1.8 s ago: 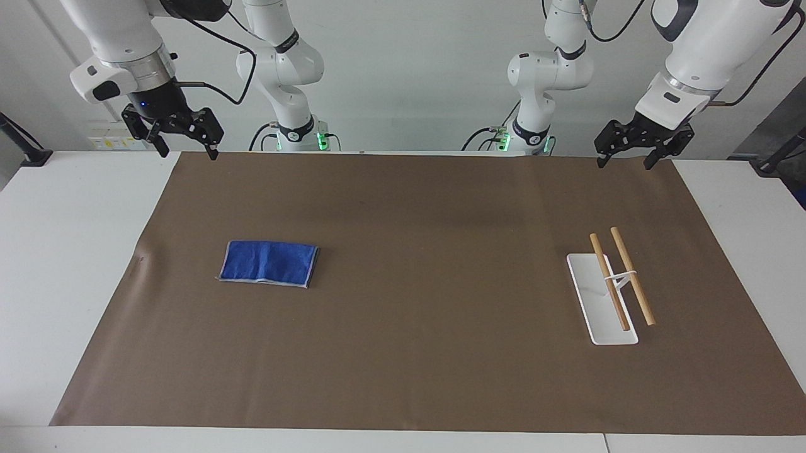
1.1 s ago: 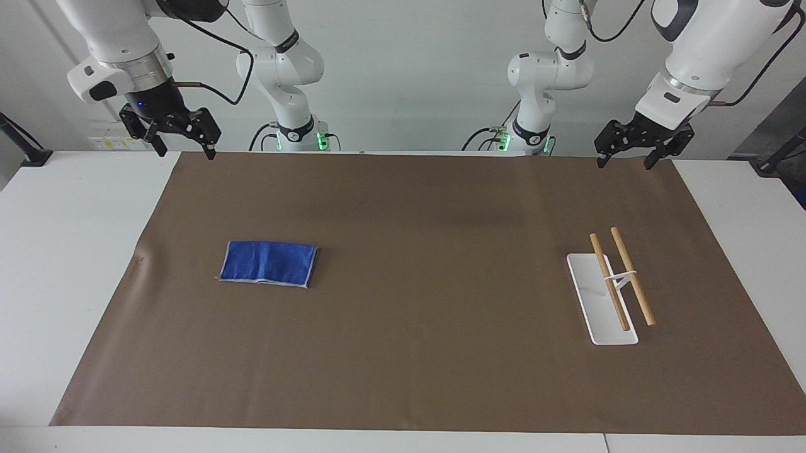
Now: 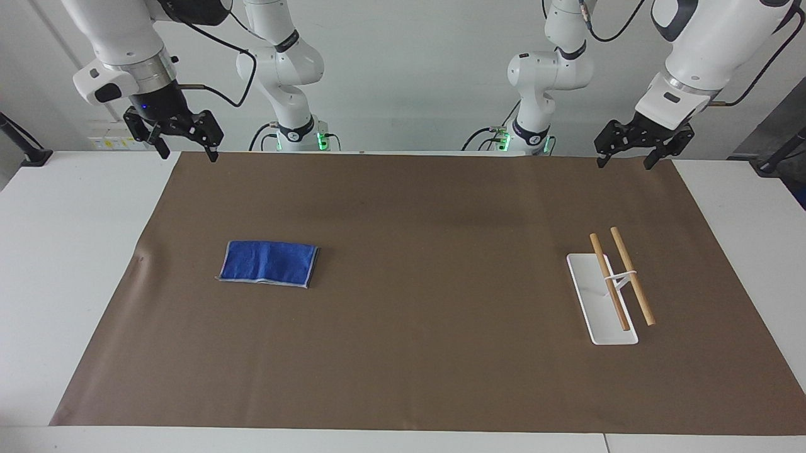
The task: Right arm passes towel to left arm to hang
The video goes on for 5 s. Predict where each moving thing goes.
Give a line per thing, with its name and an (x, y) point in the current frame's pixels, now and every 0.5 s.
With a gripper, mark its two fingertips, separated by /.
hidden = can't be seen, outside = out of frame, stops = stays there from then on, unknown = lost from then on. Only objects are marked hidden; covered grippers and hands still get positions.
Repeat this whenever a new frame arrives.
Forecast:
blue towel: (268, 263) (268, 263) (268, 263) (268, 263) (269, 264) (279, 269) (296, 263) (352, 247) (407, 220) (425, 204) (431, 202)
robot's left gripper: (603, 164)/(646, 165) (603, 164)/(646, 165) (603, 164)/(646, 165) (603, 164)/(646, 165) (603, 164)/(646, 165) (603, 164)/(646, 165) (603, 164)/(646, 165) (603, 164)/(646, 165) (603, 164)/(646, 165) (591, 166)/(633, 168) (533, 184)/(564, 180)
robot's right gripper: (168, 155)/(213, 158) (191, 211)/(233, 212) (231, 265)/(267, 265) (247, 274)/(281, 274) (255, 276)/(277, 275) (271, 275)/(272, 275) (282, 264)/(284, 264) (340, 249)/(341, 248) (395, 219)/(396, 218) (411, 202)/(412, 201) (420, 198)/(421, 197)

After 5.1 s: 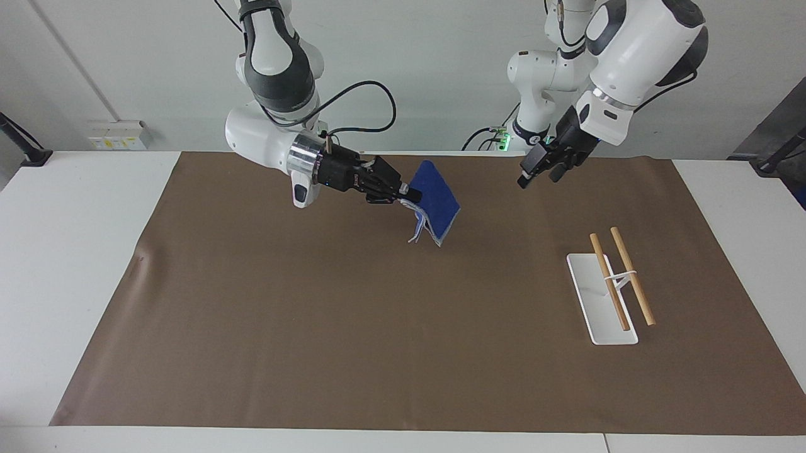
blue towel: (432, 203) (431, 203) (430, 204) (428, 207) (431, 209) (444, 221) (491, 241) (524, 259) (581, 278) (625, 290) (639, 294)
robot's left gripper: (525, 185)/(554, 180) (482, 191)/(494, 177) (453, 197)/(452, 182) (444, 218)/(441, 206) (447, 217)/(447, 216) (468, 226)/(468, 226) (495, 237)/(494, 237) (552, 254)/(552, 254) (615, 269)/(614, 269) (676, 288)/(676, 288) (694, 284)/(693, 284)
robot's right gripper: (420, 198)/(420, 198) (419, 200)/(419, 199) (419, 201)/(419, 200) (418, 202)/(419, 201) (422, 204)/(422, 203) (416, 210)/(418, 206) (358, 238)/(379, 221) (304, 245)/(340, 239) (273, 211)/(314, 212) (220, 179)/(262, 184) (171, 159)/(215, 164)

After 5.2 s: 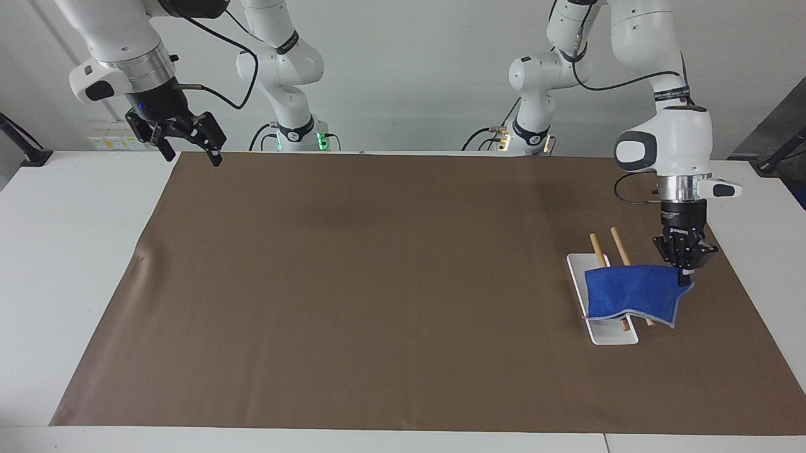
blue towel: (636, 293) (625, 295) (627, 297) (630, 295) (631, 292) (623, 293) stops
robot's left gripper: (688, 285)/(687, 285) (659, 290)/(658, 289) (673, 290)/(672, 289) (679, 289)/(678, 288) (680, 284)/(679, 284) (695, 281)/(668, 274) (711, 281)/(670, 266) (685, 282)/(662, 265) (585, 254)/(612, 240) (589, 199)/(637, 196) (590, 164)/(639, 166)

